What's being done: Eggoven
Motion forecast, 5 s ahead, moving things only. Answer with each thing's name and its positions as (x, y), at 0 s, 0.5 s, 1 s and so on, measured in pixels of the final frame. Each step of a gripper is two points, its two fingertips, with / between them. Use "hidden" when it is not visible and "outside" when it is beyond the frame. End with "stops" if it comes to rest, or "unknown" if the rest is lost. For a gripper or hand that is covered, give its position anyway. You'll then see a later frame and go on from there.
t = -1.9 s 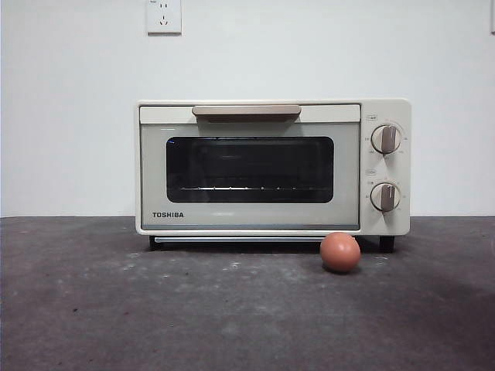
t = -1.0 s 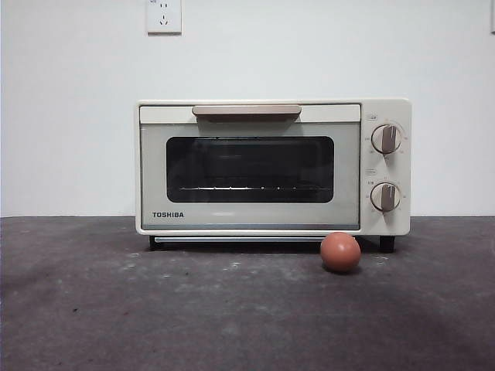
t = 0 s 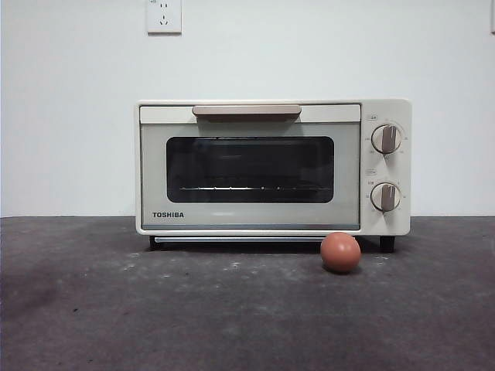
brown egg: (340, 252) (340, 252) (340, 252) (340, 252) (341, 245) (342, 218) (364, 127) (397, 51) (413, 30) (417, 28) (417, 28)
left gripper: outside outside outside outside outside (9, 29)/(15, 21) (88, 41)/(93, 34) (176, 61)/(179, 55) (216, 87)/(219, 81) (230, 104)/(233, 99) (246, 108)/(249, 103)
right gripper: outside (438, 35)/(485, 86) (319, 178)/(375, 192) (306, 241)/(361, 245) (312, 254)/(364, 256) (313, 226)/(361, 226) (330, 135)/(374, 145) (358, 59)/(400, 79) (372, 39)/(413, 61) stops

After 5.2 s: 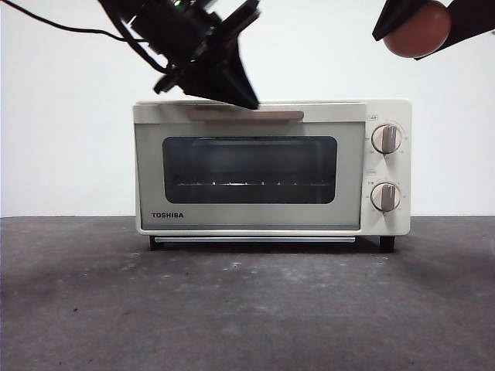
brown egg: (418, 29) (416, 28) (385, 51) (311, 135) (309, 169) (309, 180) stops
toaster oven door with window: (250, 167) (247, 200) (247, 246) stops
left gripper: (254, 109)/(258, 104) (265, 183)/(272, 177) (224, 86)/(231, 79) (66, 61)/(73, 53) (23, 62)/(31, 53) (20, 63)/(29, 53) (20, 63)/(29, 53) (24, 65)/(32, 55) (46, 94)/(53, 85) (97, 213)/(102, 207) (111, 261)/(116, 254)
right gripper: (375, 39)/(417, 60) (375, 38)/(416, 59) (347, 58)/(387, 77) (284, 139)/(326, 146) (285, 174)/(324, 180) (284, 185)/(324, 190) (281, 183)/(323, 189) (282, 164)/(331, 171) (297, 106)/(335, 118) outside outside

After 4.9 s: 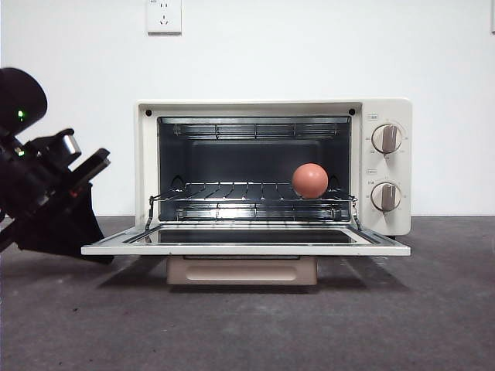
brown egg: (310, 181) (312, 175) (303, 174) stops
toaster oven door with window: (247, 246) (248, 228) (250, 169) stops
left gripper: (108, 264)/(114, 257) (123, 250)/(127, 243) (155, 160)/(157, 155) (161, 131)/(163, 126) (140, 99)/(143, 94) (95, 34)/(99, 27) (68, 46)/(73, 38) (66, 51)/(71, 42) (51, 40)/(56, 32) outside outside
right gripper: outside outside outside outside outside (407, 42)/(415, 49) (407, 65)/(414, 72) stops

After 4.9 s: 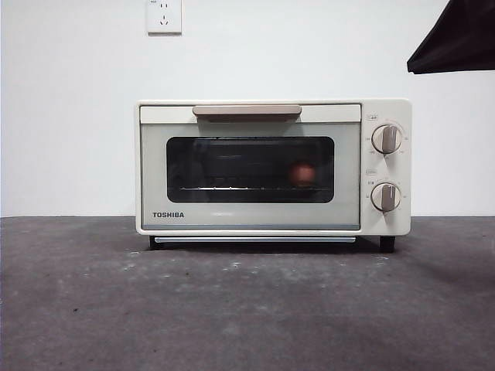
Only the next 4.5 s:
right gripper: (408, 66)/(415, 73) (408, 66)/(415, 73) (408, 66)/(415, 73) (408, 66)/(415, 73) (456, 37)/(463, 45) outside outside outside outside outside

